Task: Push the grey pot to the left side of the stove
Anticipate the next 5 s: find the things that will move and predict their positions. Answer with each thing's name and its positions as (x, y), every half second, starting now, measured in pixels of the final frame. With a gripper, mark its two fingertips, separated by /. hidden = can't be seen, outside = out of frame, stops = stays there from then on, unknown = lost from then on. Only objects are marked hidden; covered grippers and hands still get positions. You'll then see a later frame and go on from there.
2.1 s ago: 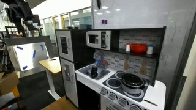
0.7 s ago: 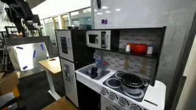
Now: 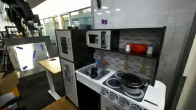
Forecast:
gripper: (32, 31)/(22, 32) (50, 36)/(40, 37) (68, 37)/(58, 38) (73, 37)/(63, 38) (73, 37)/(63, 38) (74, 39)/(64, 39) (94, 42)/(82, 42) (113, 44)/(100, 43) (129, 50)/(114, 49) (140, 56)/(123, 53) (139, 56)/(122, 53)

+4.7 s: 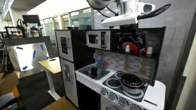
gripper: (139, 56)/(122, 53) (139, 56)/(122, 53) (140, 58)/(124, 55) (154, 65)/(135, 61) (167, 73)/(146, 68) (170, 81)/(152, 75) (166, 83)/(159, 80) (158, 85)/(158, 85) (154, 87)/(154, 86) (149, 92)/(149, 91) (146, 90)/(146, 90)

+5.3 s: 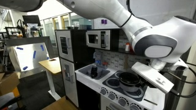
gripper: (143, 87)/(143, 87) (137, 85)/(137, 85) (135, 84)/(134, 84) (141, 79)/(141, 79) (142, 77)/(141, 76) (136, 79)/(136, 79) (134, 80)/(134, 80) (134, 80)/(134, 80) (139, 75)/(139, 75) (145, 74)/(145, 74) (146, 81)/(146, 81)

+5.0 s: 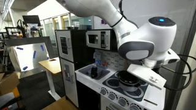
grey pot with black lid: (129, 81) (129, 81) (127, 81) (124, 80) (122, 79) (119, 79) (117, 78) (115, 77) stops
gripper: (146, 81)/(146, 81) (145, 85)/(145, 85) (142, 84)/(142, 84) (137, 82)/(137, 82) (134, 81)/(134, 81) (130, 80)/(130, 80) (128, 81)/(128, 81) (125, 81)/(125, 81) (123, 81)/(123, 81) (128, 83)/(128, 83) (137, 81)/(137, 81)

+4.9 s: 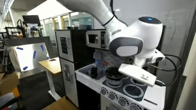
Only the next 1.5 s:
gripper: (136, 82)/(136, 82) (140, 78)/(140, 78) (140, 77)/(140, 77) (123, 71)/(122, 71)

